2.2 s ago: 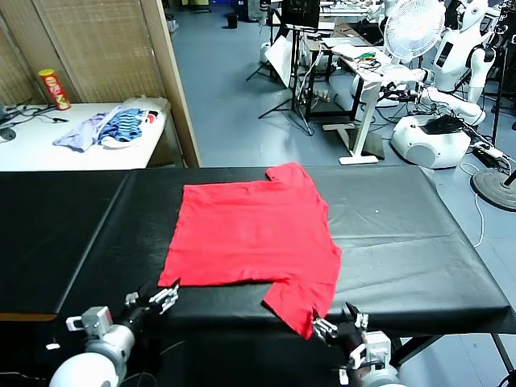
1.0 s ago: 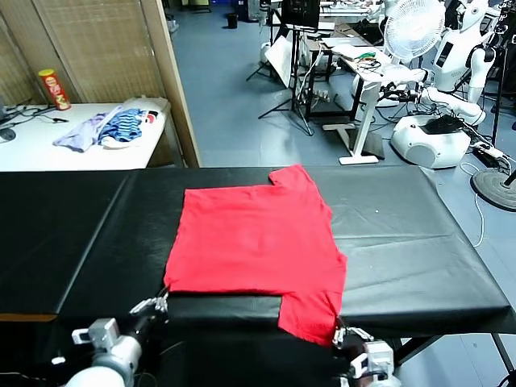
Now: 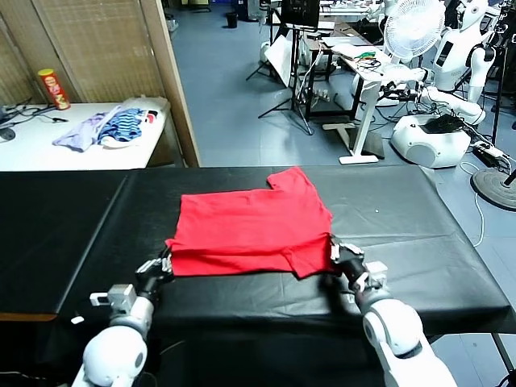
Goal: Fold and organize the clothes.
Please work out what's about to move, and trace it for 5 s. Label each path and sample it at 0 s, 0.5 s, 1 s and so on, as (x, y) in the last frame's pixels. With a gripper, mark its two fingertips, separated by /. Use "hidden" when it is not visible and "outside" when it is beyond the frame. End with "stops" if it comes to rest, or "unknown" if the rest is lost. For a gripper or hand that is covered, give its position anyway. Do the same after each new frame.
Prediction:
red T-shirt: (257, 229) (258, 229) (257, 231) (256, 238) (256, 255) (256, 255) (256, 255) (256, 255) (254, 252) (252, 252) (251, 260)
robot's left gripper: (171, 247)/(174, 247) (160, 258)/(188, 257) (170, 269)/(187, 266) (170, 277)/(173, 277) (154, 300)/(172, 299) (150, 255)/(182, 253) (169, 209)/(195, 205) (170, 216)/(193, 213) (186, 211)/(188, 210) (177, 202)/(179, 202) (164, 226)/(167, 226)
robot's right gripper: (328, 232)/(320, 234) (348, 247)/(320, 254) (334, 263)/(331, 263) (342, 282)/(340, 282) (361, 290)/(333, 296) (365, 220)/(335, 224) (329, 186)/(305, 189) (313, 198)/(301, 200) (305, 195)/(303, 195) (311, 190)/(309, 190) (323, 222)/(321, 222)

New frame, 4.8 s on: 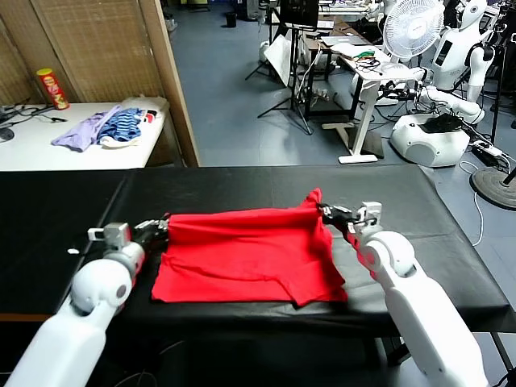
red T-shirt: (250, 255) (252, 267) (250, 269) (249, 269) (247, 268) (246, 267) (245, 267) (244, 268) (242, 267) (204, 263) (205, 260)
robot's left gripper: (170, 216)/(173, 216) (162, 246)/(165, 247) (158, 264)/(174, 266) (163, 242)/(191, 241) (179, 236)/(192, 234) (168, 231)/(171, 231) (152, 231)/(173, 230) (152, 261)/(181, 257) (168, 266)/(181, 264) (125, 253)/(129, 253) (165, 243)/(168, 244)
robot's right gripper: (320, 208)/(318, 208) (327, 238)/(325, 238) (342, 256)/(320, 261) (348, 230)/(319, 233) (328, 229)/(307, 231) (320, 231)/(318, 231) (335, 230)/(311, 232) (343, 233)/(313, 236) (343, 234)/(312, 237) (347, 236)/(316, 239) (354, 242)/(322, 244)

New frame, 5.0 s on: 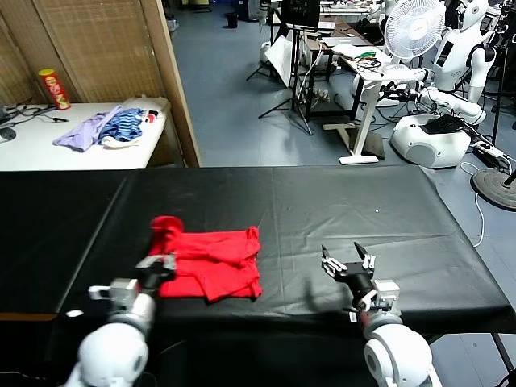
red T-shirt: (205, 260) (223, 261) (223, 263) (223, 263) (223, 263) (223, 263) (220, 262) (207, 259) (193, 256) (183, 254) (185, 256)
robot's left gripper: (165, 243)/(168, 244) (235, 245)/(238, 245) (235, 249)/(261, 244) (171, 250)/(200, 246) (168, 260)/(194, 251) (180, 262)/(197, 248) (187, 256)/(191, 253) (153, 243)/(156, 243) (113, 214)/(117, 215) (216, 247)/(226, 251) (220, 226)/(253, 238)
robot's right gripper: (354, 242)/(322, 244) (358, 246)/(326, 248) (320, 241)/(291, 247) (269, 233)/(241, 247) (288, 239)/(263, 255) (303, 228)/(273, 238) (315, 226)/(284, 235) (341, 237)/(308, 244) (338, 238)/(305, 245) (327, 247)/(296, 255) (261, 259)/(233, 264)

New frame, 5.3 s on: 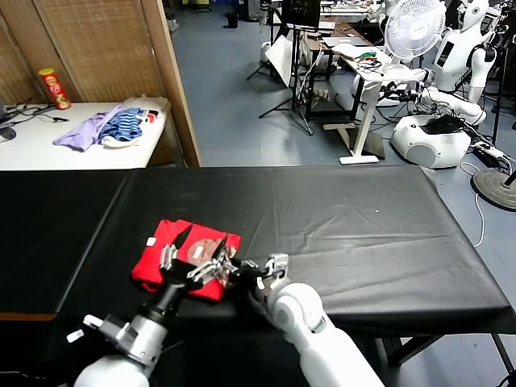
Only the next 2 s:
red T-shirt: (186, 258) (218, 244) stops
robot's left gripper: (198, 225)/(233, 236) (183, 231)/(219, 242) (170, 245)/(205, 252) (153, 280)/(188, 283) (140, 311)/(176, 311)
robot's right gripper: (233, 260)/(211, 263) (244, 240)/(242, 241) (293, 223)/(270, 239) (366, 272)/(329, 277) (380, 319)/(341, 321)

